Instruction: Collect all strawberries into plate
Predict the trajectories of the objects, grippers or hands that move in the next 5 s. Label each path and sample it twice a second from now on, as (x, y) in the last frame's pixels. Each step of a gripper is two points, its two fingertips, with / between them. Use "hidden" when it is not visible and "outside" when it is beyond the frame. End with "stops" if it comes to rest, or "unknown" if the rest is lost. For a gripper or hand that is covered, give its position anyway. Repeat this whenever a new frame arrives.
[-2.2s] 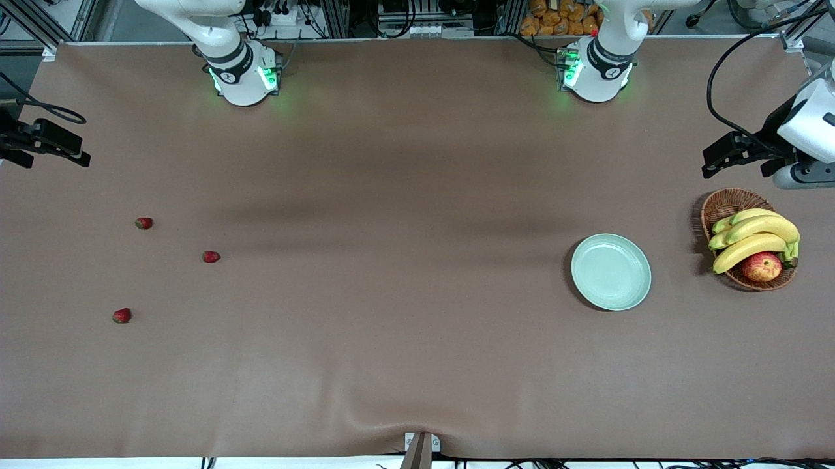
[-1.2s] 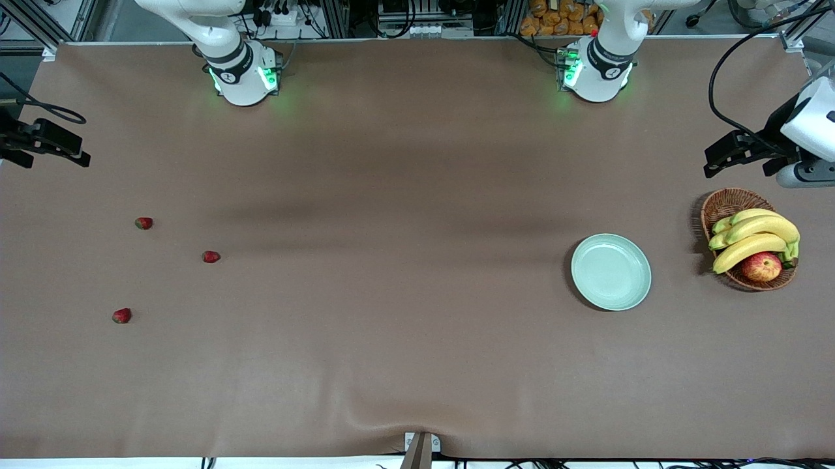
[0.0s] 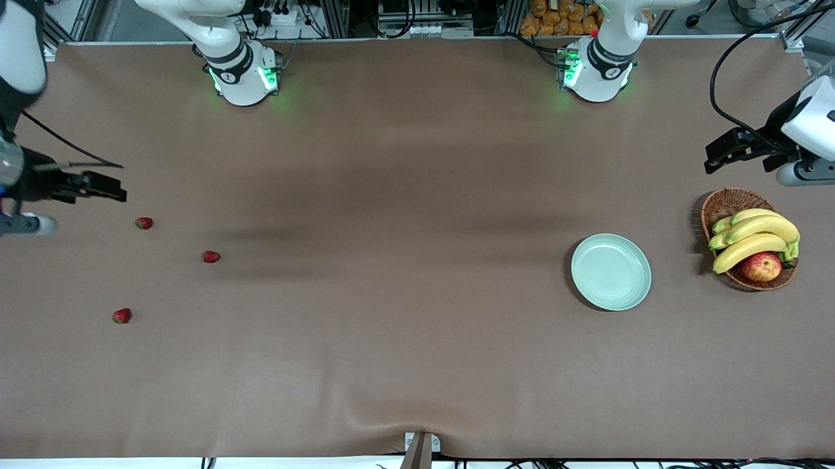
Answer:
red strawberry: (211, 257) (211, 257) (211, 257) (211, 257) (211, 257) (211, 257) hidden hidden hidden hidden (235, 288)
robot's left gripper: (708, 170)/(762, 167) (711, 169)/(764, 166) (710, 169)/(764, 166) (710, 169)/(764, 166) (709, 169)/(762, 166) (708, 169)/(761, 166) (708, 169)/(761, 166) (707, 169)/(760, 166) (706, 170)/(759, 167) (704, 173)/(756, 171) (690, 186)/(741, 184)
robot's right gripper: (77, 198)/(124, 196) (117, 220)/(156, 215) (160, 231)/(196, 220) (176, 245)/(209, 226) (170, 253)/(198, 227) (195, 259)/(217, 231) (197, 263)/(218, 235) (193, 269)/(213, 242) (200, 266)/(213, 248) (205, 267)/(212, 257) (226, 296)/(233, 286)

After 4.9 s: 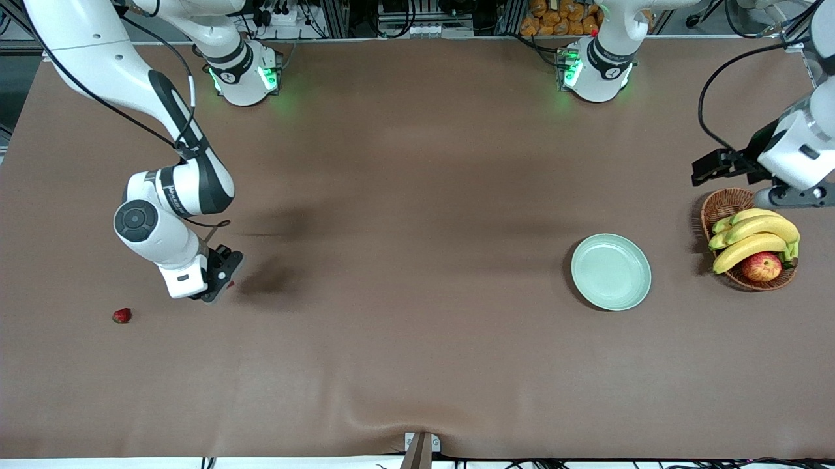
red strawberry: (227, 281) (293, 297) (357, 293) hidden hidden hidden hidden hidden hidden hidden hidden
robot's left gripper: (696, 182)/(747, 179) (653, 207)/(701, 207) (607, 235)/(650, 234) (562, 250)/(600, 243) (529, 258)/(564, 250) (497, 256)/(530, 244) (465, 248)/(494, 232) (463, 245)/(482, 232) (468, 242)/(477, 236) (511, 264)/(521, 258) (598, 275)/(609, 270)
robot's right gripper: (219, 288)/(226, 278) (281, 310)/(290, 300) (391, 282)/(401, 275) (453, 245)/(464, 240) (467, 234)/(478, 230) (448, 243)/(478, 234) (416, 247)/(451, 238) (336, 259)/(374, 249) (236, 275)/(274, 276) (161, 282)/(197, 289) (104, 297)/(138, 307)

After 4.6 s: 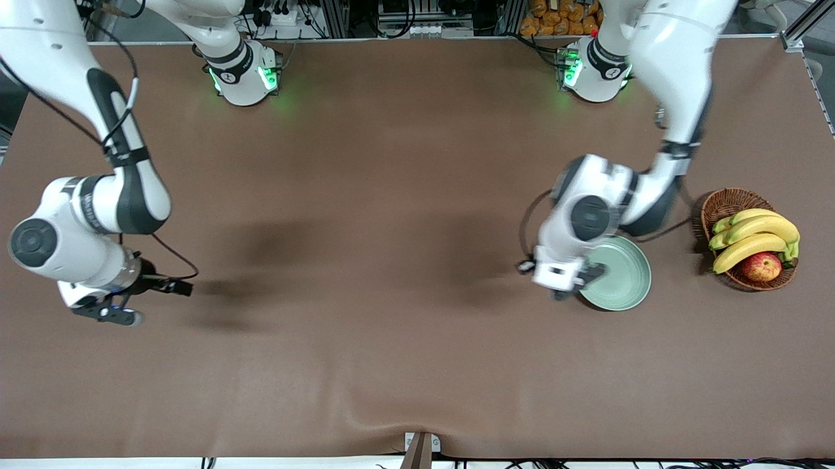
robot's left gripper: (532, 267)/(542, 261) (606, 275)/(617, 271) (602, 281)/(626, 272) (548, 271)/(585, 261) (497, 250)/(533, 237) (466, 237)/(503, 224) (462, 238)/(498, 224) (465, 238)/(503, 223) (471, 239)/(508, 224) (483, 245)/(519, 228) (520, 263)/(556, 247)
robot's right gripper: (151, 285)/(186, 292) (94, 298)/(128, 309) (88, 300)/(119, 313) (94, 304)/(124, 317) (105, 309)/(133, 319) (116, 313)/(126, 317) (124, 328)/(135, 330) (195, 344)/(207, 341) (320, 319)/(330, 310) (406, 271)/(412, 260) (436, 248)/(440, 238)

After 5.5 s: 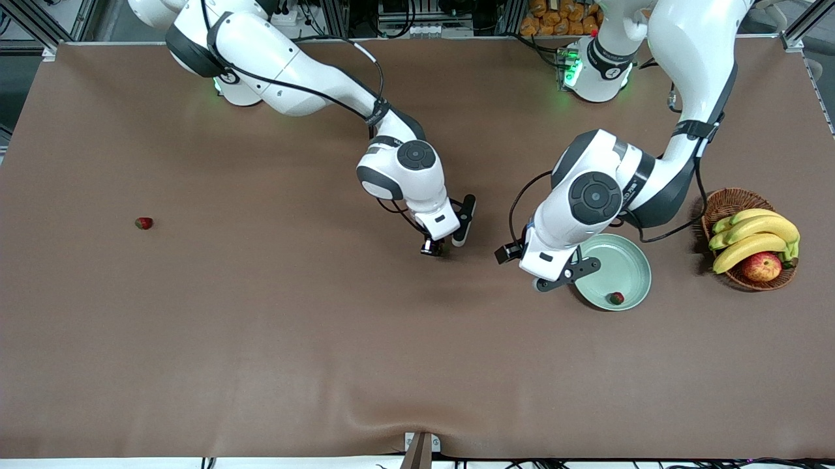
red strawberry: hidden hidden (442, 251) hidden hidden hidden hidden hidden hidden (607, 270) (604, 270)
robot's left gripper: (506, 258)/(542, 243) (496, 258)/(531, 242) (453, 255)/(482, 235) (433, 254)/(455, 236) (433, 256)/(449, 241) (439, 263)/(448, 255) (528, 280)/(538, 272) (610, 275)/(621, 270) (610, 271)/(621, 266) (610, 270)/(623, 265) (611, 277)/(645, 264)
robot's right gripper: (437, 254)/(441, 243) (425, 274)/(435, 246) (359, 297)/(379, 268) (272, 300)/(308, 282) (182, 272)/(223, 269) (117, 239)/(153, 248) (113, 220)/(142, 231) (131, 219)/(157, 230) (142, 218)/(157, 224) (150, 225)/(158, 228) (181, 255)/(191, 253)

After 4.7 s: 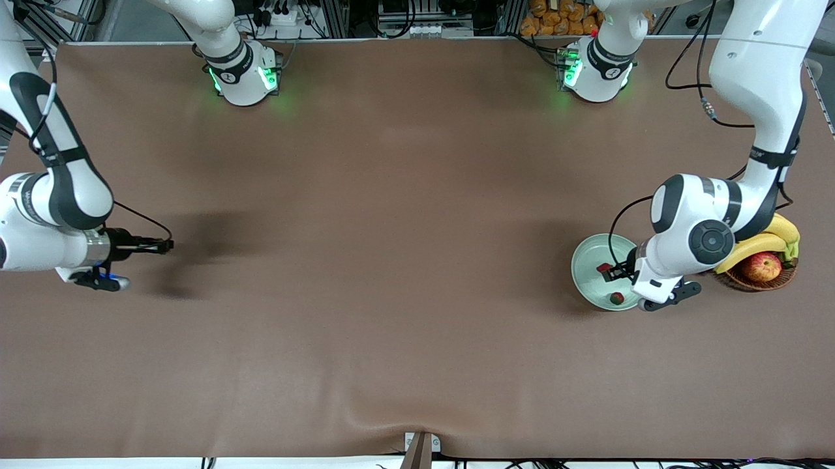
robot's left gripper: (610, 275)/(633, 266) (615, 271)/(652, 257) (621, 252)/(664, 239) (615, 224)/(661, 212) (610, 223)/(657, 211) (599, 220)/(646, 209) (590, 222)/(637, 213) (537, 255)/(581, 251) (461, 265)/(500, 269) (429, 254)/(465, 255) (442, 253)/(469, 253)
robot's right gripper: (161, 242)/(171, 243) (211, 267)/(222, 262) (322, 268)/(331, 259) (401, 255)/(407, 245) (430, 252)/(435, 243) (433, 262)/(443, 238) (387, 283)/(407, 253) (286, 290)/(325, 266) (116, 265)/(169, 260) (46, 206)/(96, 210) (48, 178)/(99, 181)

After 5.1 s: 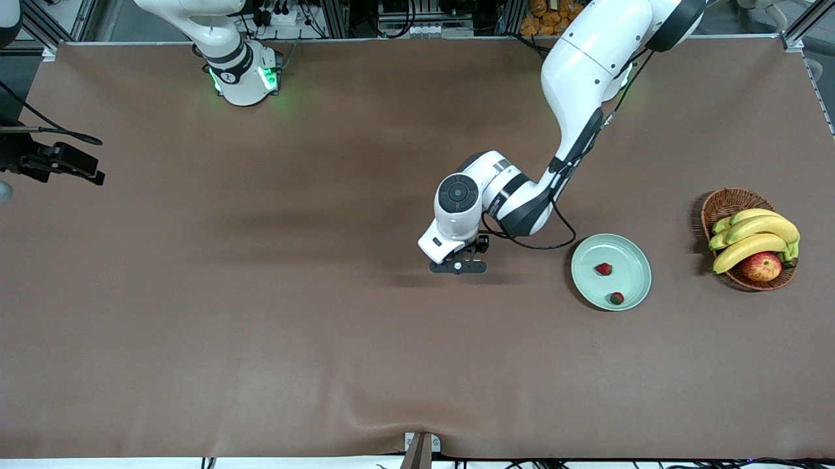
robot's left gripper: (444, 253)/(470, 253) (446, 249)/(468, 248) (452, 252)/(463, 251) (500, 265)/(513, 265) (579, 267)/(592, 270) (595, 269)/(608, 272) (597, 281)/(633, 289) (648, 264)/(696, 271) (700, 230)/(759, 233) (729, 182)/(786, 182) (720, 166)/(776, 165)
robot's right gripper: (51, 177)/(101, 180) (49, 166)/(100, 164) (43, 165)/(95, 163) (17, 161)/(70, 162) (19, 160)/(73, 160) (32, 158)/(85, 157) stops

